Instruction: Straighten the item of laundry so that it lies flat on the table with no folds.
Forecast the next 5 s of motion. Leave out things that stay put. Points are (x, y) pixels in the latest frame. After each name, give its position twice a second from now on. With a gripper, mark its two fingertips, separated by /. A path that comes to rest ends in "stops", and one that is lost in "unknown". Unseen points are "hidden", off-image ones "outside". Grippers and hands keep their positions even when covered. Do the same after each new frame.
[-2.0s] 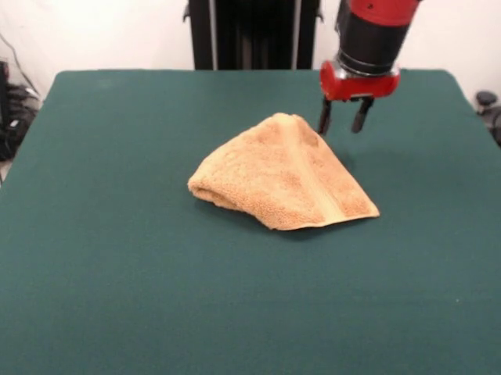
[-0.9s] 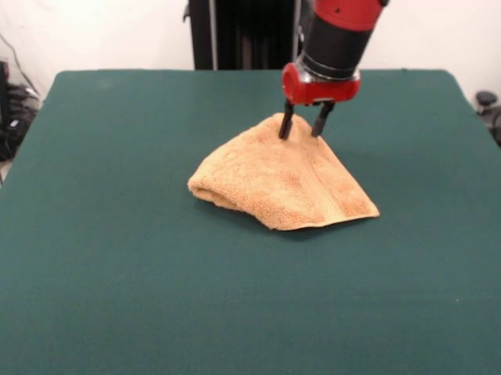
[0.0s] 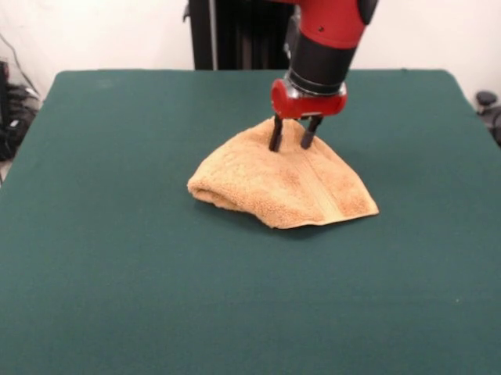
orange towel: (283, 177) (283, 177) (284, 177) (284, 177) (283, 176) (287, 173) (291, 168) (295, 159) (307, 136) (312, 113) (315, 99)
gripper: (305, 158)/(282, 160) (301, 159)/(287, 160) (294, 162)/(294, 162) (294, 160)/(294, 160) (294, 151)/(294, 151) (306, 139)/(306, 139) (311, 131)/(311, 131) (318, 124)/(318, 124) (327, 98)/(327, 98) (331, 69)/(331, 69) (330, 49)/(330, 49)

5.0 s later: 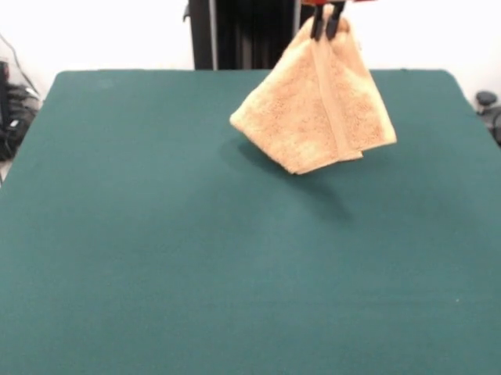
orange towel: (315, 99) (310, 80) (293, 55) (263, 31) (248, 44) (247, 77) (249, 121) (236, 176) (232, 190) (248, 204) (297, 211)
gripper: (330, 48)/(330, 48) (321, 25)/(321, 25) outside outside outside outside (249, 46)/(249, 46) (237, 106)/(237, 106) (234, 117)/(234, 117) (259, 130)/(259, 130) (333, 142)/(333, 142)

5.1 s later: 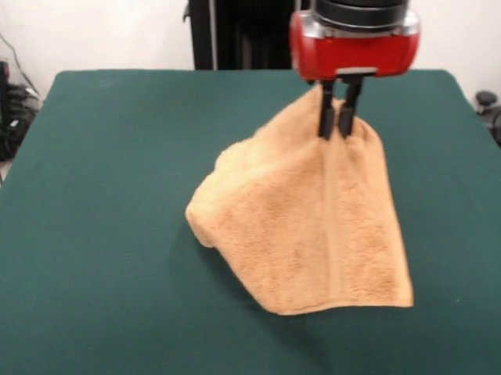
orange towel: (307, 213) (344, 222) (341, 232) (338, 230) (342, 209) (356, 179) (360, 158) (357, 160) (352, 167) (348, 168) (347, 169)
gripper: (341, 143)/(341, 143) (378, 149)/(378, 149) (376, 159)/(376, 159) (369, 161)/(369, 161) (373, 147)/(373, 147) (375, 125)/(375, 125) (387, 106)/(387, 106) (382, 115)/(382, 115) (377, 130)/(362, 127) (370, 131)/(342, 124) (357, 131)/(328, 124)

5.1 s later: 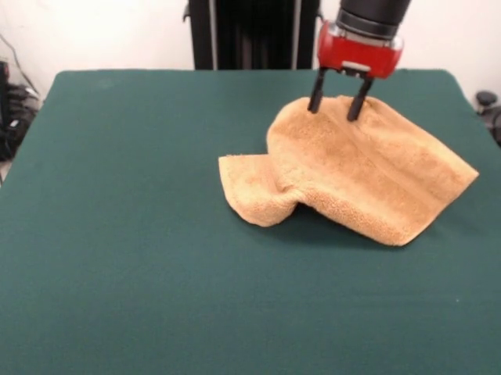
orange towel: (347, 170) (344, 170) (344, 170) (344, 170) (344, 170) (344, 170) (344, 170) (344, 171) (344, 172) (341, 175) (337, 178)
gripper: (352, 130)/(323, 122) (334, 120)/(304, 112) (321, 88)/(290, 79) (266, 131)/(234, 121) (257, 168)/(228, 161) (249, 179)/(221, 173) (254, 182)/(227, 176) (255, 188)/(228, 183) (252, 190)/(225, 185) (243, 197)/(215, 193) (237, 202)/(209, 201)

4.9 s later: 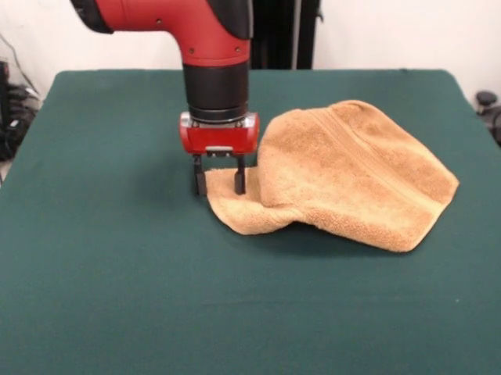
orange towel: (337, 178) (337, 178) (337, 179) (336, 179) (336, 178) (332, 176) (321, 171) (305, 164) (313, 159) (316, 146) (306, 138)
gripper: (237, 202)/(209, 201) (237, 201)/(209, 202) (234, 201)/(208, 201) (219, 202)/(219, 202) (219, 201)/(219, 201) (218, 183)/(218, 183) (194, 146)/(193, 146) (184, 119)/(183, 119) (214, 87)/(214, 87) (231, 54)/(231, 54) (235, 35)/(235, 35)

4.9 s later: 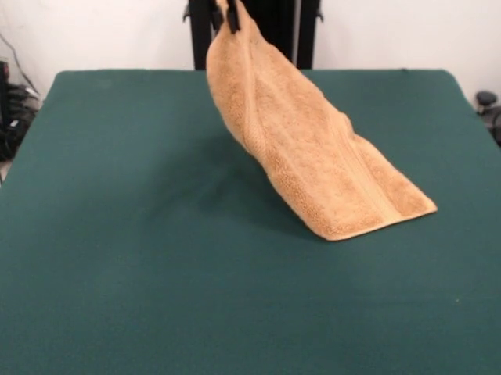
orange towel: (308, 139) (303, 134) (282, 132) (261, 134) (241, 134) (226, 159) (214, 184) (215, 185) (217, 183) (217, 179) (208, 170)
gripper: (234, 37)/(234, 37) (234, 28)/(234, 28) (230, 13)/(230, 13) outside outside (183, 44)/(183, 44) (132, 112)/(132, 112) (147, 135)/(147, 135) (175, 138)/(175, 138) (164, 117)/(164, 117) (128, 98)/(128, 98)

